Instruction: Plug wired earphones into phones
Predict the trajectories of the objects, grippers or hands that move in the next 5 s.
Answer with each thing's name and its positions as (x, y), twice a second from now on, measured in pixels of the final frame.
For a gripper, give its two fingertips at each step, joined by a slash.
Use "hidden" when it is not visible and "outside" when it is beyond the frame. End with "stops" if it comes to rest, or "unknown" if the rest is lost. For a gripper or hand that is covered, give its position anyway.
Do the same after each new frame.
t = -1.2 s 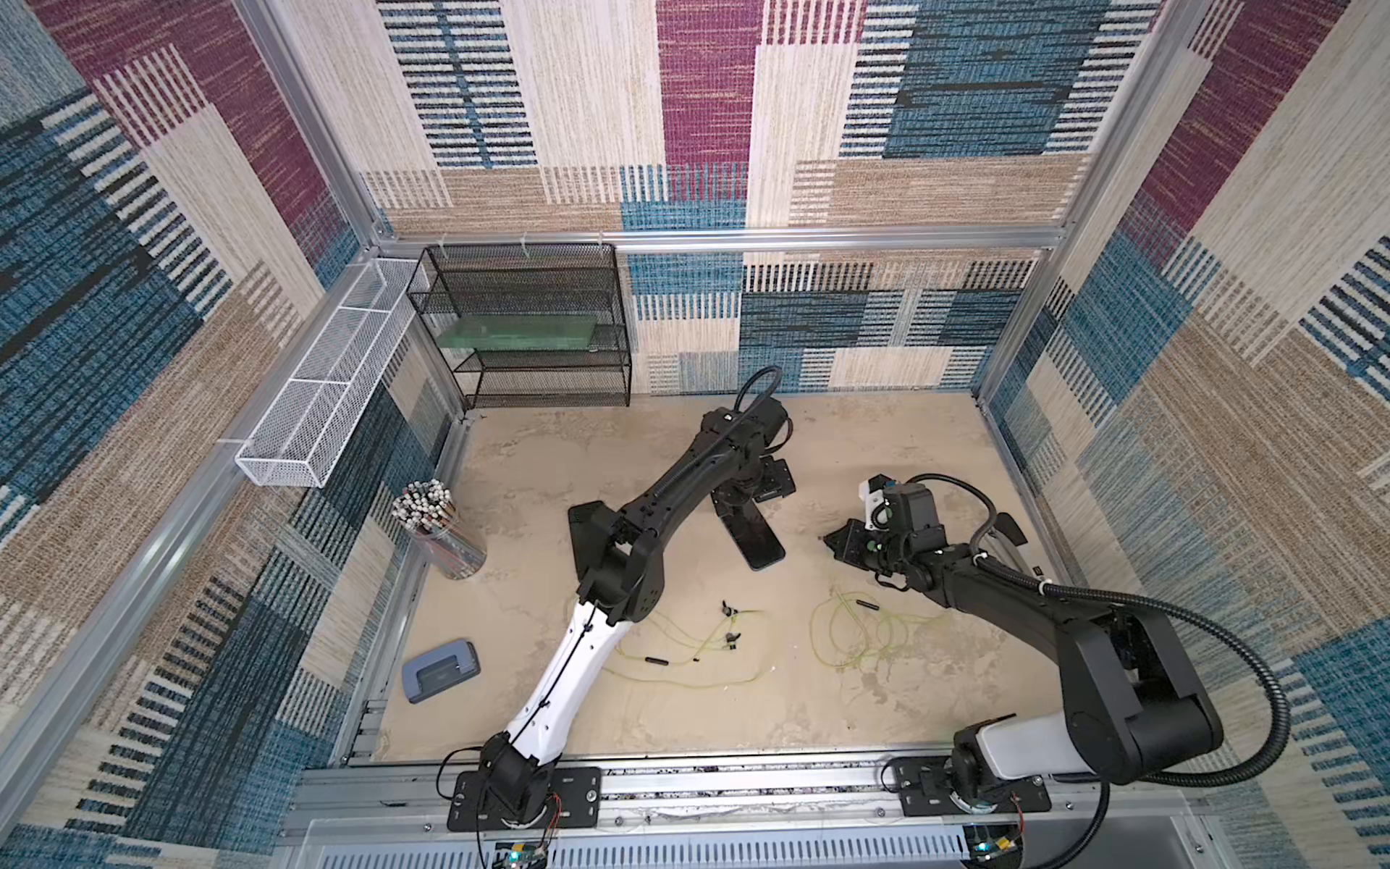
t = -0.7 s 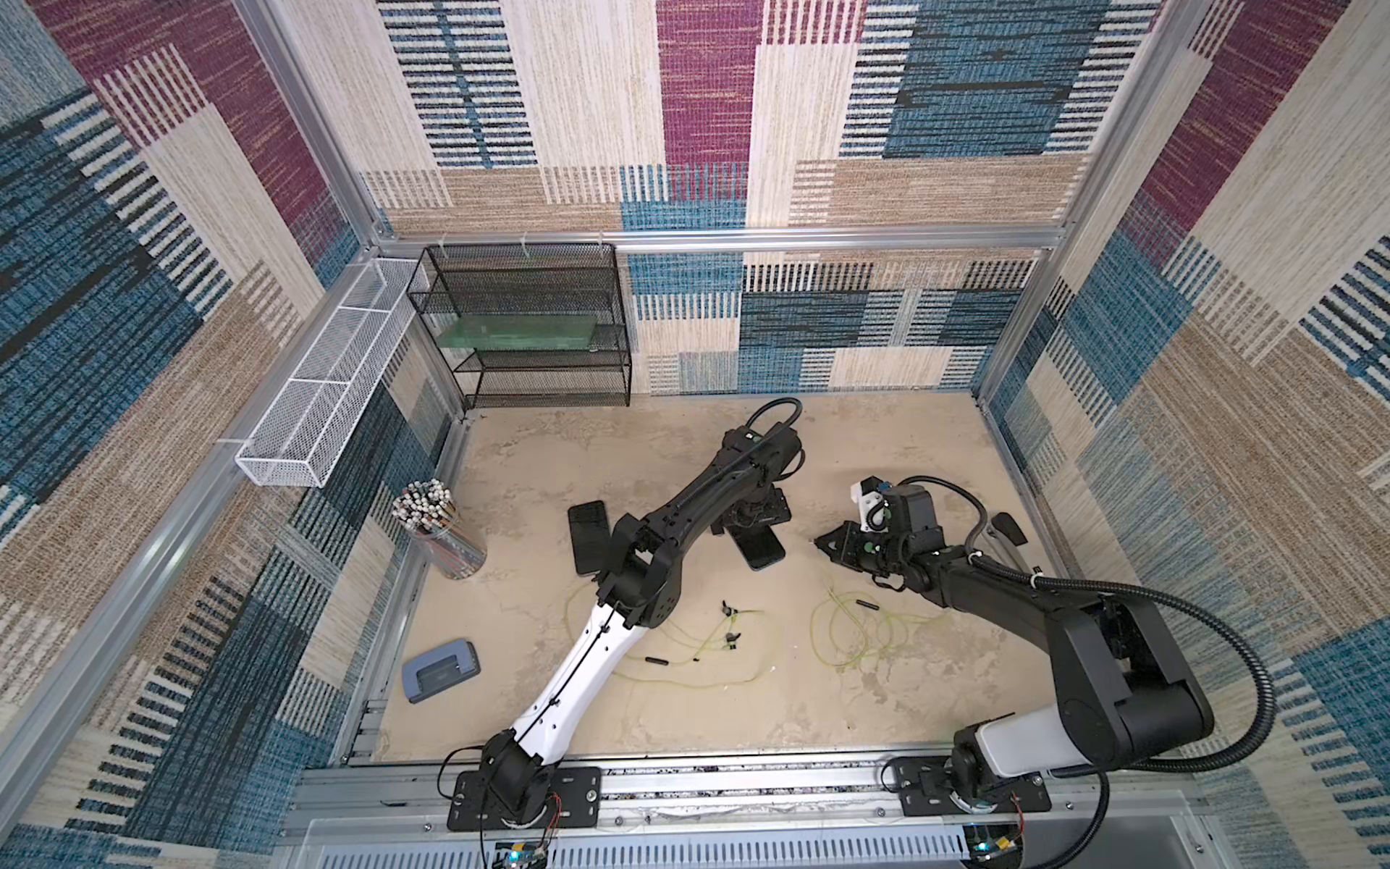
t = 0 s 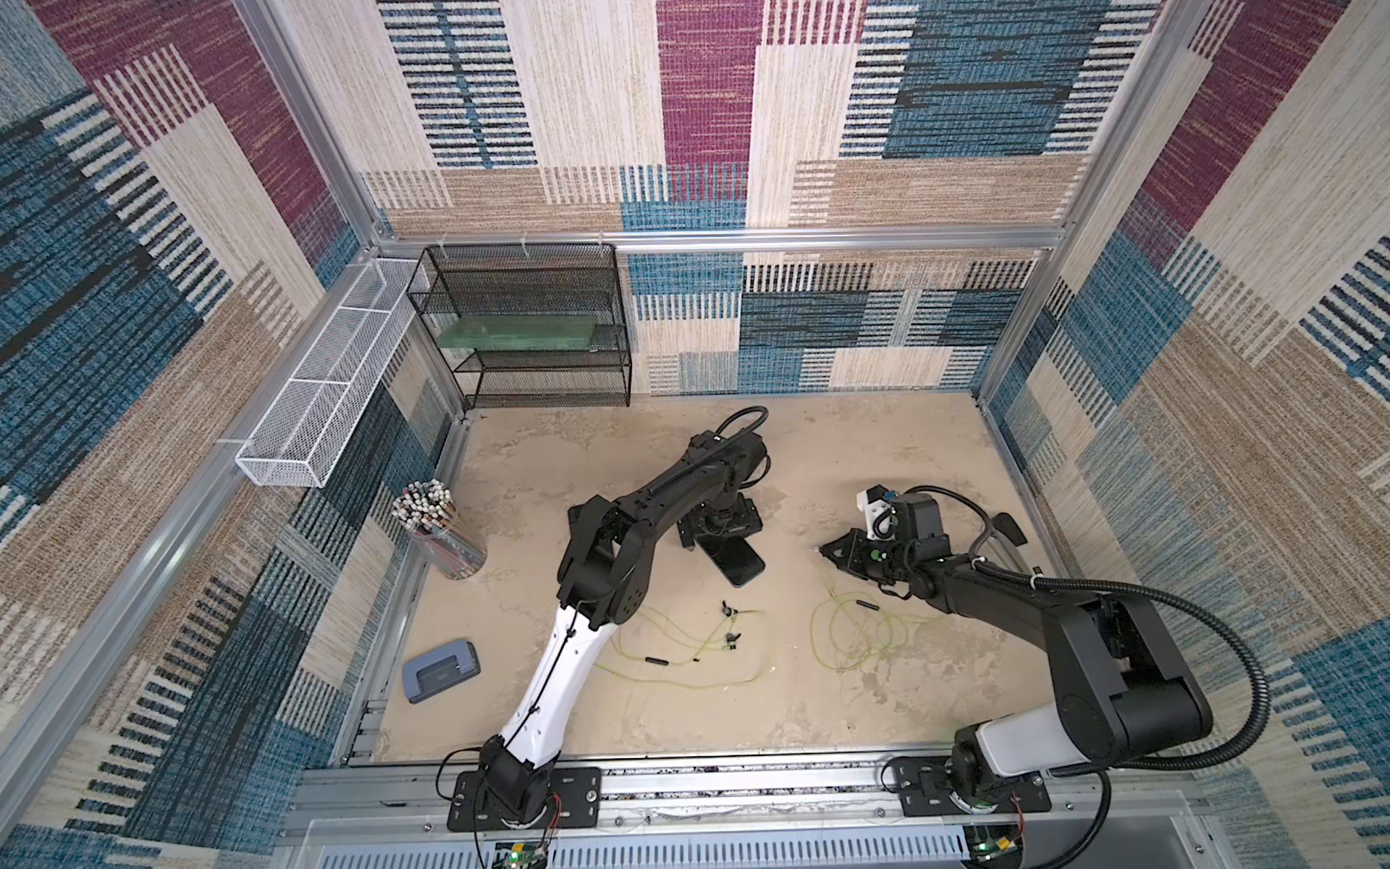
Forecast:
black smartphone: (725, 547) (721, 556) (719, 558) (729, 543) (739, 527) (748, 525) stops
robot's left gripper: (692, 549)/(740, 539) (699, 575)/(746, 556) (710, 585)/(741, 567) (719, 565)/(747, 545) (738, 543)/(764, 517) (755, 548)/(773, 517) stops
robot's right gripper: (823, 550)/(825, 551) (821, 551)/(823, 552) (821, 552)/(823, 553) (805, 561)/(807, 562) (783, 573)/(785, 573) (795, 551)/(797, 552) stops

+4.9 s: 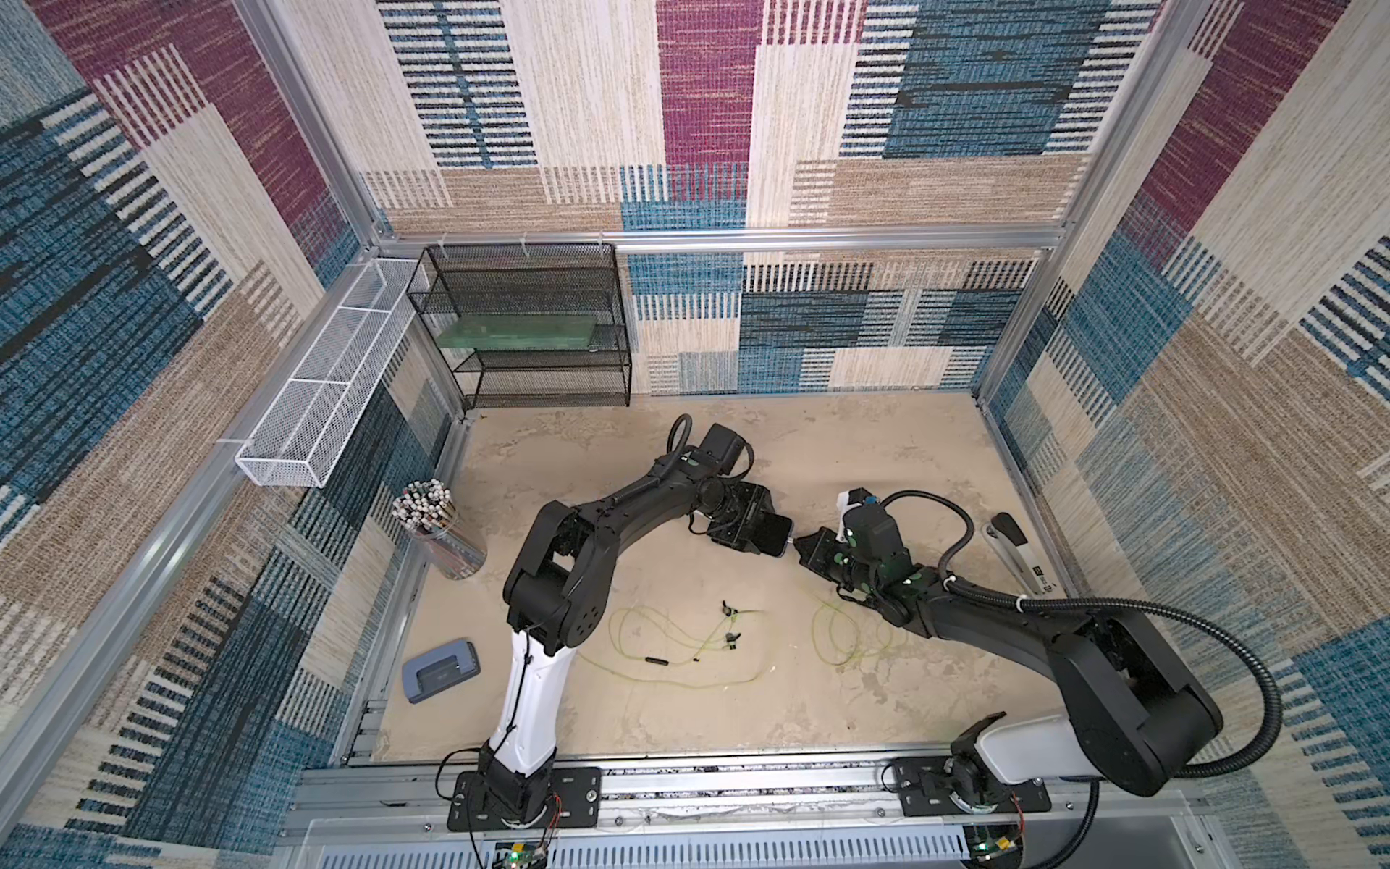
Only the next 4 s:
robot's left gripper: (761, 548)/(774, 514) (760, 546)/(772, 512) (761, 548)/(774, 513) (763, 549)/(778, 516) (739, 550)/(760, 518) (679, 502)/(726, 478) (515, 532)/(574, 520) (497, 537)/(552, 525) (505, 530)/(559, 520)
robot's right gripper: (796, 543)/(798, 544) (791, 540)/(794, 541) (792, 543)/(794, 544) (793, 529)/(816, 540) (846, 508)/(891, 522) (869, 490)/(919, 494) (876, 502)/(928, 503) (884, 502)/(937, 504) (903, 504)/(956, 509)

